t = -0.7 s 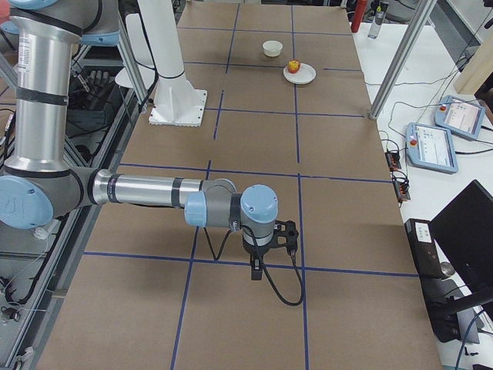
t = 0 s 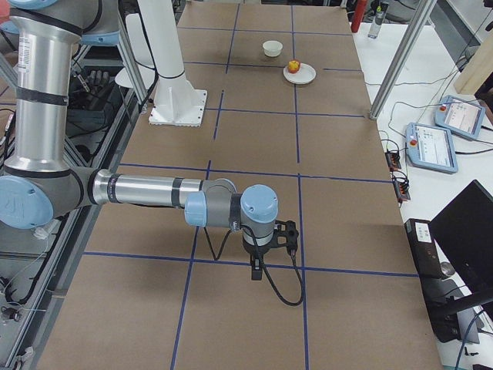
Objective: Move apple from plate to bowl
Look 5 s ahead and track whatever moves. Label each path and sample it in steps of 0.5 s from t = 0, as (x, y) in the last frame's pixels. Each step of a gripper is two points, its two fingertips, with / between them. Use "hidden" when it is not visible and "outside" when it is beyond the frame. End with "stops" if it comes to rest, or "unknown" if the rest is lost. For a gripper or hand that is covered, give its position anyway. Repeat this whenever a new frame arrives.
red and yellow apple: (293, 67) (293, 67) (293, 67) (293, 67) (293, 67) (293, 67) (293, 67) (293, 67) (294, 66) (297, 57) (296, 48)
robot's left gripper: outside outside (298, 3)/(295, 9) (300, 30)/(299, 38) (301, 52)/(301, 59) (296, 62)/(296, 71) (295, 64)/(296, 73) (294, 65)/(295, 74) (294, 67)/(294, 75) (296, 65)/(296, 71) (299, 47)/(299, 53)

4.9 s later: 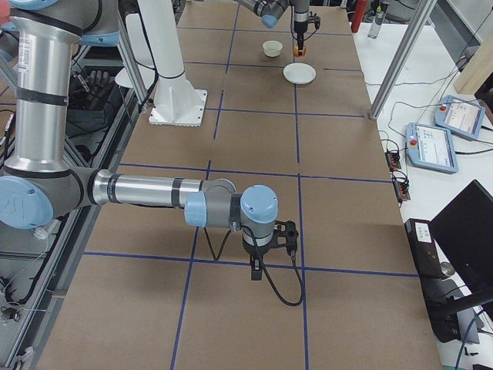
red and yellow apple: (299, 51) (290, 39) (281, 27) (277, 33) (273, 43) (272, 44) stops
robot's left gripper: (299, 53)/(299, 58) (293, 32)/(291, 38) (281, 27)/(280, 33) (277, 37)/(277, 43) (273, 44)/(273, 50) (272, 46)/(273, 52) (272, 45)/(272, 53) (275, 40)/(274, 48) (283, 17)/(279, 25) outside/(276, 1) outside

